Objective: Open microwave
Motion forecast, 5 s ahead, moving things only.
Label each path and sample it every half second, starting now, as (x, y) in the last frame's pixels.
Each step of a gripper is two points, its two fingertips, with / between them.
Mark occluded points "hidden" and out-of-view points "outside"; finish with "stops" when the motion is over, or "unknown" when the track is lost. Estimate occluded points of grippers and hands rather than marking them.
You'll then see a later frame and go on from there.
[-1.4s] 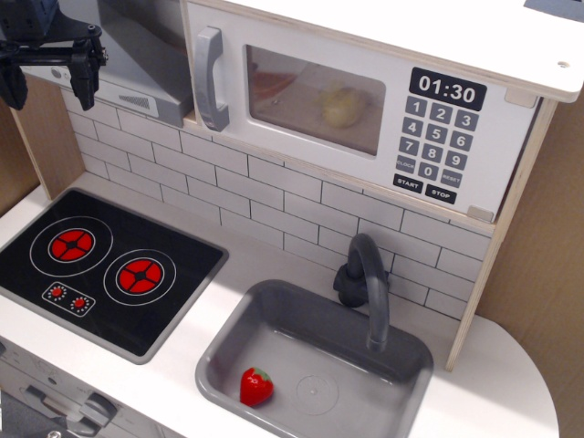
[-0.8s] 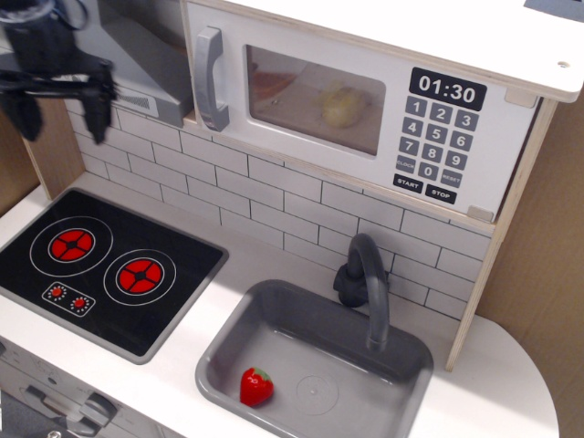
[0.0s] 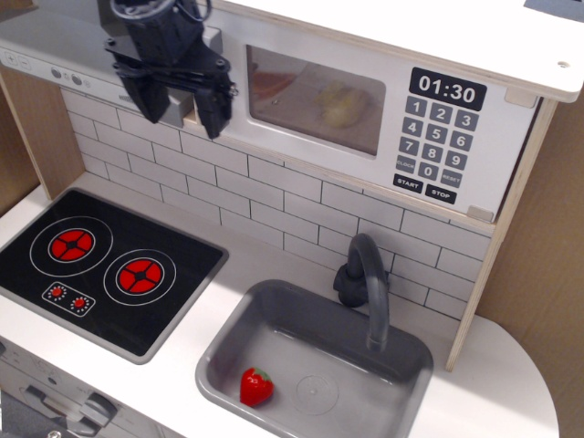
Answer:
white microwave door: (349, 107) (349, 107) (349, 107) (344, 116) (339, 123) (339, 123) (339, 123) (339, 123) (334, 136) (348, 190) (372, 241)
black robot gripper: (154, 122)/(214, 138) (172, 105)/(218, 116) (189, 98)/(214, 102) (181, 114)/(202, 120) (118, 158)/(171, 169) (14, 135)/(81, 142) (0, 89)/(42, 91) (77, 101)/(137, 96) (121, 118)/(182, 109) (131, 202)/(196, 200) (165, 271)/(236, 281)

